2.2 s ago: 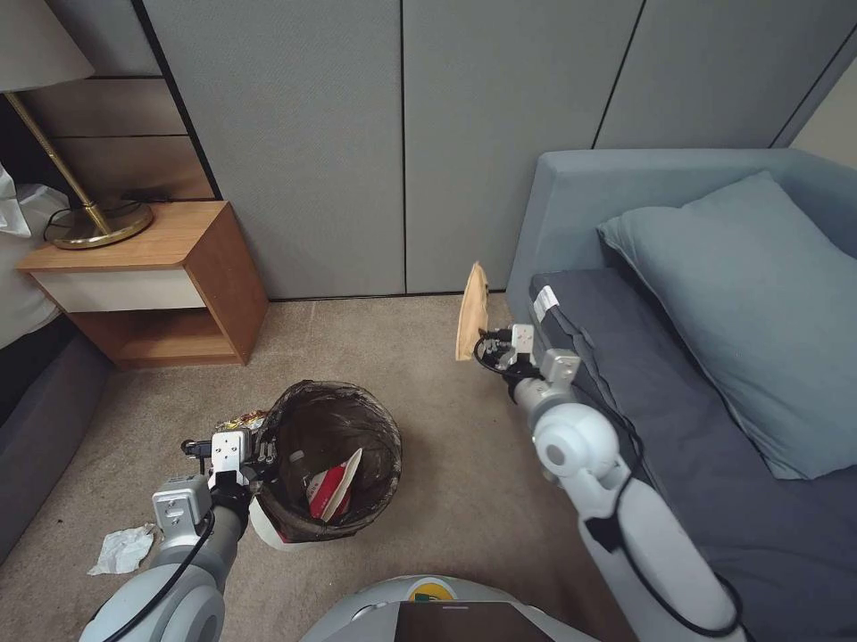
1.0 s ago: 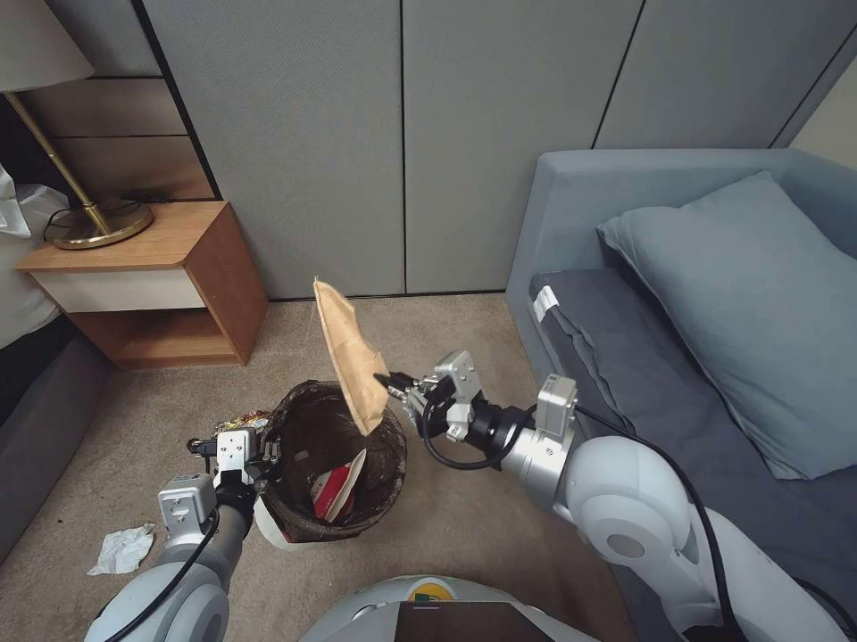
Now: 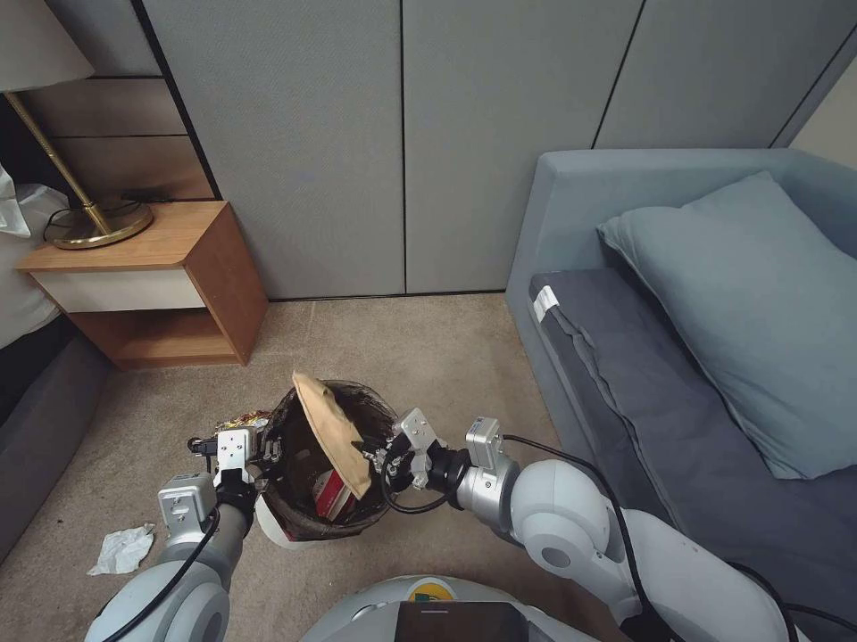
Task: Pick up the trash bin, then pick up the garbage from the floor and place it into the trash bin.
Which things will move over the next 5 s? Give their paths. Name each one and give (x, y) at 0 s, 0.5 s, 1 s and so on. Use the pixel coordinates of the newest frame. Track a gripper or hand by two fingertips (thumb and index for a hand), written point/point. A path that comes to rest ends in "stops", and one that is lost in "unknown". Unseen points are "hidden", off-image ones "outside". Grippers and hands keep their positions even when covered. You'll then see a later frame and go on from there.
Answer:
trash bin with black liner: (329, 464) (331, 462) (332, 461) (332, 457) (331, 451) (333, 448) (337, 447) (339, 444) stops
brown paper bag: (333, 433) (349, 443) (359, 448) (359, 446) (358, 441) (360, 439) (363, 438) (364, 435) stops
yellow snack wrapper: hidden hidden hidden hidden hidden hidden hidden hidden hidden (412, 425) (433, 425)
silver foil snack wrapper: (246, 423) (246, 423) (246, 423) (246, 423) (246, 423) (247, 423) (253, 420) (264, 415) (279, 406) (289, 400) hidden
robot's left gripper: (278, 423)/(282, 422) (279, 422)/(283, 422) (279, 421)/(284, 420) (279, 416)/(284, 415) (279, 410)/(283, 409) (283, 407)/(288, 407) stops
robot's right gripper: (360, 443)/(356, 448) (371, 434)/(345, 460) (414, 390)/(369, 422) (511, 319)/(458, 340) (609, 336)/(542, 343) (625, 342)/(554, 345) stops

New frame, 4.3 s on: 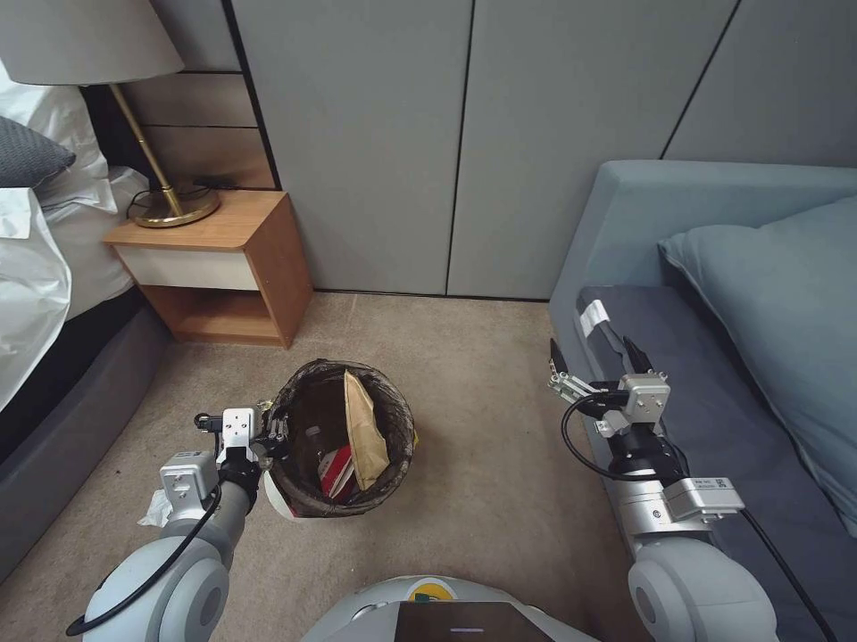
trash bin with black liner: (339, 440) (339, 440) (339, 440) (339, 441) (336, 443) (332, 449) (327, 462) (323, 472) stops
brown paper bag: (364, 431) (364, 431) (364, 431) (364, 432) (361, 434) (357, 439) (352, 450) (348, 459) stops
yellow snack wrapper: (403, 425) (424, 425) (446, 425) (471, 429) (480, 429) stops
silver foil snack wrapper: (289, 400) hidden hidden (379, 377) stops
robot's left gripper: (285, 401)/(290, 401) (285, 401)/(289, 401) (285, 401)/(290, 400) (285, 401)/(290, 401) (282, 400)/(286, 399) (278, 415)/(283, 415) (271, 431)/(276, 430) stops
robot's right gripper: (624, 341)/(555, 342) (623, 342)/(554, 343) (621, 344)/(553, 345) (614, 346)/(547, 347) (601, 361)/(539, 361) (569, 357)/(517, 359) (525, 384)/(484, 391) (498, 400)/(461, 405) (496, 414)/(460, 418) (500, 422)/(464, 426) (499, 426)/(464, 431)

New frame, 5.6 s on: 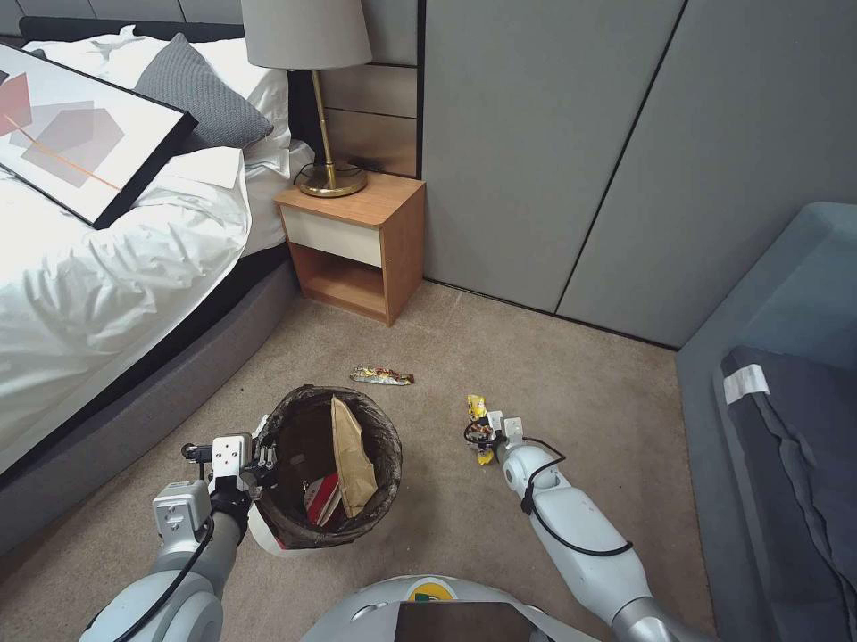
yellow snack wrapper: (482, 429) (482, 429) (488, 410) (495, 376) (472, 338) (395, 358) (348, 421) (341, 441) (340, 456) (334, 466) (326, 474)
robot's right gripper: (495, 427)/(466, 431) (486, 429)/(476, 430) (482, 429)/(482, 429) (497, 364)/(497, 364) (474, 324)/(474, 324) (396, 354)/(396, 354) (346, 426)/(346, 426) (335, 451)/(334, 451) (341, 446)/(324, 468) (360, 427)/(321, 477) (378, 389)/(333, 441)

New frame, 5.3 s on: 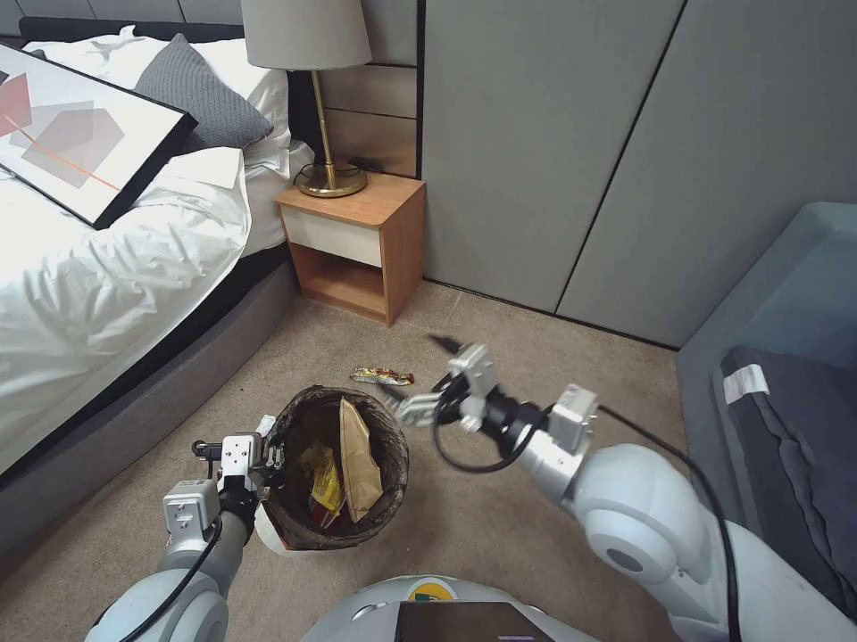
trash bin with black liner: (332, 469) (331, 468) (331, 456) (327, 441) stops
brown paper bag: (359, 460) (358, 457) (359, 446) (354, 433) stops
yellow snack wrapper: (321, 479) (320, 476) (321, 463) (315, 448) (318, 449) stops
silver foil snack wrapper: (383, 377) (383, 377) (383, 377) (383, 377) (392, 377) (401, 376) (420, 376) (441, 377) (458, 377) (458, 382) (460, 406)
robot's left gripper: (281, 428)/(286, 428) (280, 426)/(284, 425) (281, 417)/(286, 416) (276, 402)/(280, 402) stops
robot's right gripper: (436, 334)/(387, 374) (546, 297)/(488, 318) (590, 316)/(526, 327) (598, 330)/(534, 337) (599, 338)/(534, 342) (603, 343)/(537, 345) (603, 344)/(538, 346) (604, 347)/(539, 348) (607, 348)/(542, 348) (614, 351)/(549, 348) (616, 351)/(551, 348)

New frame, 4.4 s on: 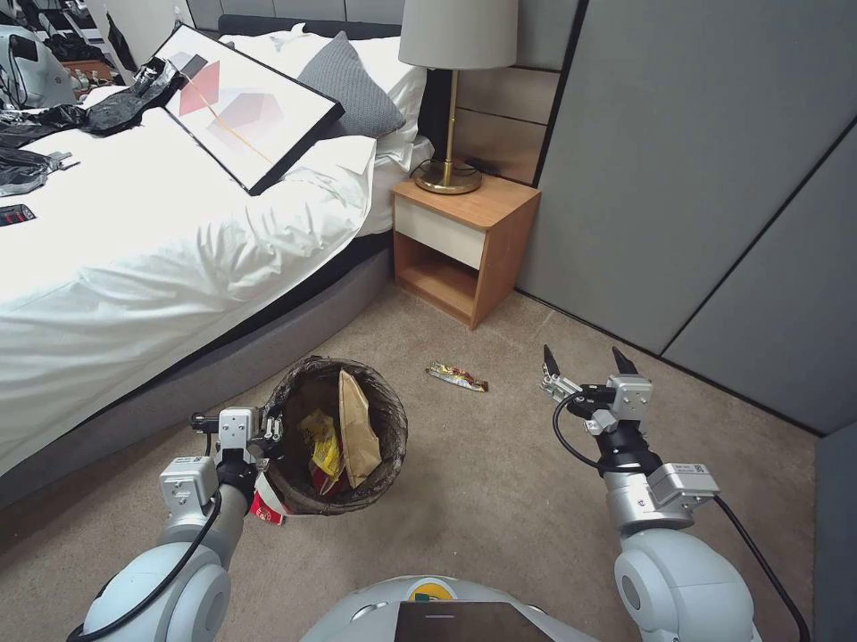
trash bin with black liner: (332, 437) (332, 437) (331, 440) (326, 455) (324, 480) stops
brown paper bag: (358, 428) (358, 428) (357, 431) (353, 446) (351, 469) stops
yellow snack wrapper: (321, 443) (321, 443) (321, 446) (317, 461) (314, 485) stops
silver foil snack wrapper: (458, 377) (459, 401) (463, 422) stops
bystander's hand: outside outside outside outside outside outside outside (55, 16)/(60, 19) (105, 27)/(112, 30) (113, 21)/(120, 24) (129, 21)/(135, 24)
robot's left gripper: (278, 399)/(283, 398) (278, 398)/(283, 398) (279, 399)/(283, 399) (275, 417)/(280, 416) (272, 436)/(277, 435) stops
robot's right gripper: (613, 350)/(548, 348) (616, 351)/(551, 347) (609, 352)/(545, 350) (568, 347)/(516, 355) (535, 366)/(494, 380) (501, 388)/(468, 402) (487, 401)/(456, 417) (471, 406)/(440, 421) (472, 412)/(441, 426) (474, 415)/(444, 430) (477, 417)/(446, 432)

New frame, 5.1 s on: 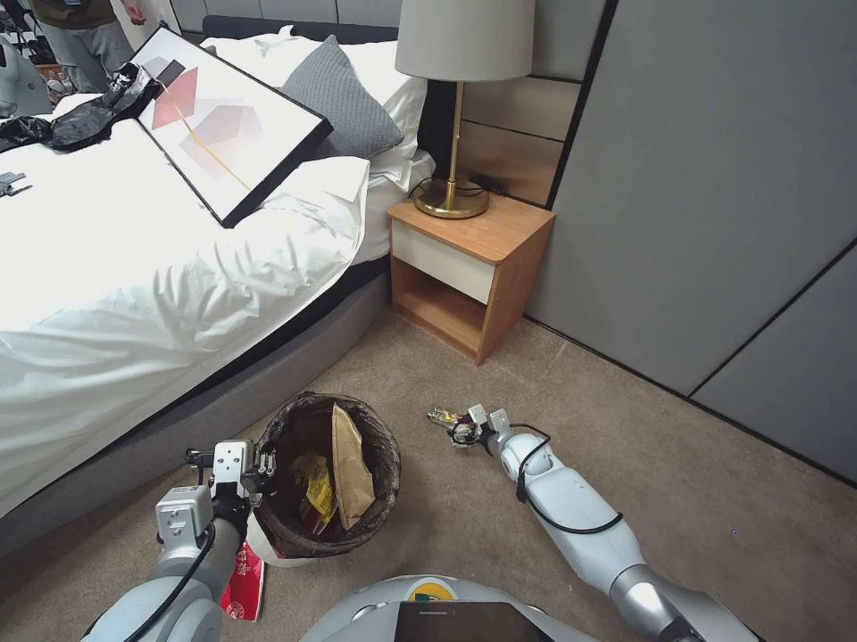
silver foil snack wrapper: (462, 425) (459, 421) (466, 411) (474, 374) (473, 327) (415, 336) (373, 394) (340, 449) (341, 481) (338, 495) (329, 490)
bystander's hand: (133, 21)/(139, 24) (139, 25)/(146, 29) (140, 32)/(147, 36) (144, 35)/(150, 39) (143, 34)/(148, 38) (142, 32)/(147, 36) (142, 32)/(147, 36) (141, 33)/(147, 37) (139, 35)/(145, 39) outside outside
robot's right gripper: (477, 417)/(446, 431) (468, 422)/(453, 429) (462, 426)/(462, 426) (476, 382)/(476, 382) (471, 324)/(470, 324) (408, 354)/(408, 354) (361, 418)/(361, 419) (348, 469)/(348, 470) (355, 462)/(334, 497) (376, 431)/(334, 485) (421, 350)/(373, 386)

